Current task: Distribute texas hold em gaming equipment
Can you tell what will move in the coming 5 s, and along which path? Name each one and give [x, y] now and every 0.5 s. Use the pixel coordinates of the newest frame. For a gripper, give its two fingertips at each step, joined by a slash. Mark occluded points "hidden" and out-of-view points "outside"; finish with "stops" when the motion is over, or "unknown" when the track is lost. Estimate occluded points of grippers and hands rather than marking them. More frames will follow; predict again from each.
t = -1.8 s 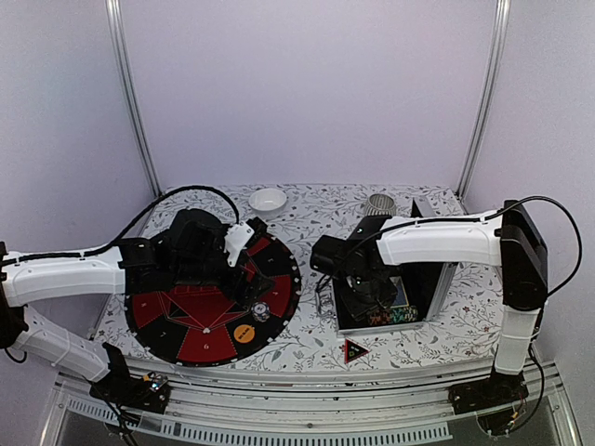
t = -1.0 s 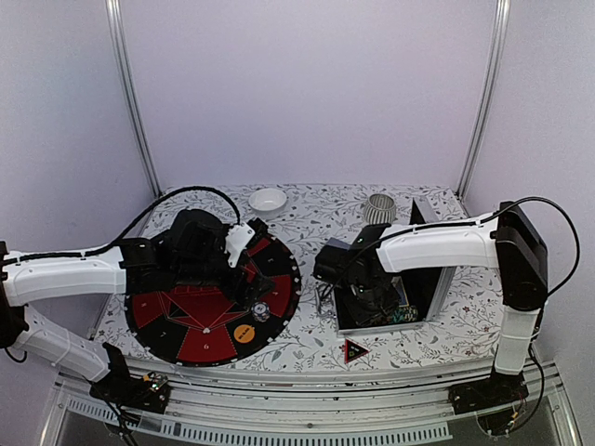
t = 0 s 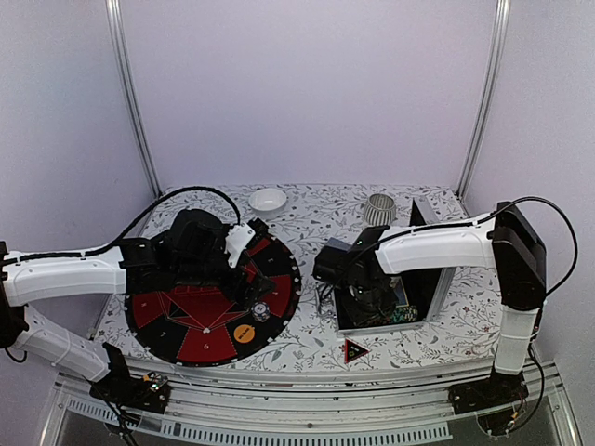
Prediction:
dark red poker chip stack: [378, 319] [377, 320] hidden hidden [308, 269] [306, 266] [303, 263] [285, 265] [272, 266] hidden hidden
robot's left gripper: [250, 261]/[275, 287] [250, 261]/[275, 287] [249, 237]/[270, 267] [293, 245]/[304, 298] [301, 253]/[308, 288] [303, 257]/[308, 279] [301, 259]/[307, 280] [294, 271]/[300, 291] [253, 259]/[264, 271] [176, 242]/[189, 243] [149, 237]/[160, 235]
robot's right gripper: [367, 321]/[381, 313] [372, 321]/[379, 318] [358, 285]/[366, 283] [308, 263]/[315, 262] [291, 273]/[297, 271] [290, 273]/[296, 272] [288, 274]/[296, 272] [282, 273]/[304, 268] [292, 257]/[320, 253] [304, 264]/[332, 256] [316, 268]/[344, 258]

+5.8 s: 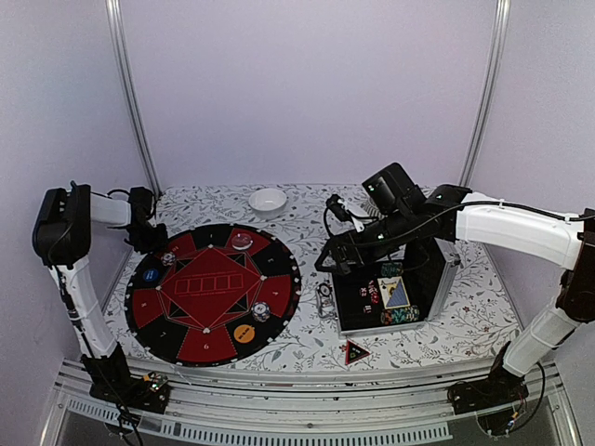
robot's left gripper: [153, 250]/[165, 247] [152, 252]/[163, 249] [152, 253]/[164, 250] [151, 253]/[166, 249] [135, 234]/[162, 226] [144, 188]/[176, 184] [148, 195]/[179, 193] [153, 194]/[184, 192] [155, 194]/[187, 193] [160, 196]/[191, 196] [161, 196]/[191, 196]
robot's right gripper: [317, 267]/[345, 257] [317, 267]/[344, 258] [318, 270]/[345, 260] [318, 270]/[345, 260] [332, 267]/[363, 256] [381, 308]/[394, 303] [378, 318]/[390, 313] [379, 318]/[391, 312] [375, 318]/[388, 312] [374, 314]/[388, 307] [376, 319]/[391, 312]

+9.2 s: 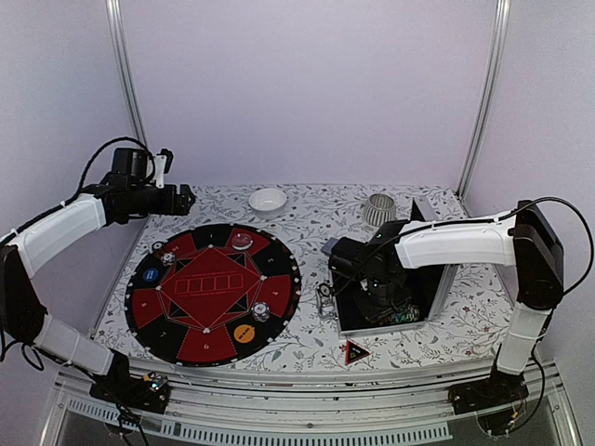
black and white poker chip stack: [389, 318] [389, 318] [389, 318] [389, 318] hidden hidden hidden hidden [325, 251] stops
robot's left gripper: [164, 199]/[194, 200] [165, 199]/[195, 200] [165, 199]/[195, 200] [165, 199]/[195, 200] [165, 199]/[195, 200] [193, 188]/[219, 201] [296, 232]/[302, 289] [307, 232]/[316, 271] [311, 241]/[316, 264] [310, 237]/[317, 268] [312, 244]/[316, 264]
robot's right gripper: [375, 316]/[388, 309] [372, 317]/[383, 311] [369, 317]/[381, 311] [372, 320]/[387, 312] [379, 322]/[387, 318] [378, 294]/[383, 293] [324, 255]/[327, 254] [310, 260]/[313, 260] stops

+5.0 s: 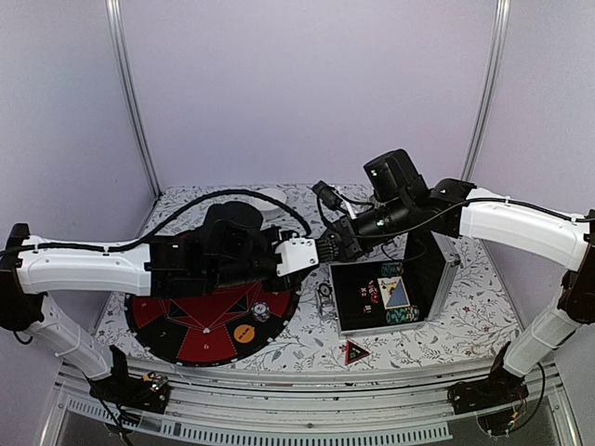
black and white poker chip stack: [324, 249] [316, 242] hidden hidden hidden hidden [272, 283] stops
robot's left gripper: [312, 244]/[316, 264] [287, 248]/[294, 265] [245, 260]/[255, 269] [265, 277]/[272, 286] [270, 280]/[275, 290] [269, 277]/[277, 294] [307, 235]/[310, 254] [323, 269]/[321, 283] [329, 278]/[327, 286] [327, 280]/[326, 286] [320, 284]/[319, 292]
robot's right gripper: [308, 258]/[311, 257] [313, 251]/[328, 250] [321, 251]/[337, 251] [323, 252]/[340, 251] [325, 255]/[342, 254] [329, 256]/[346, 255] [330, 261]/[347, 259] [338, 261]/[355, 257] [344, 269]/[361, 264] stops

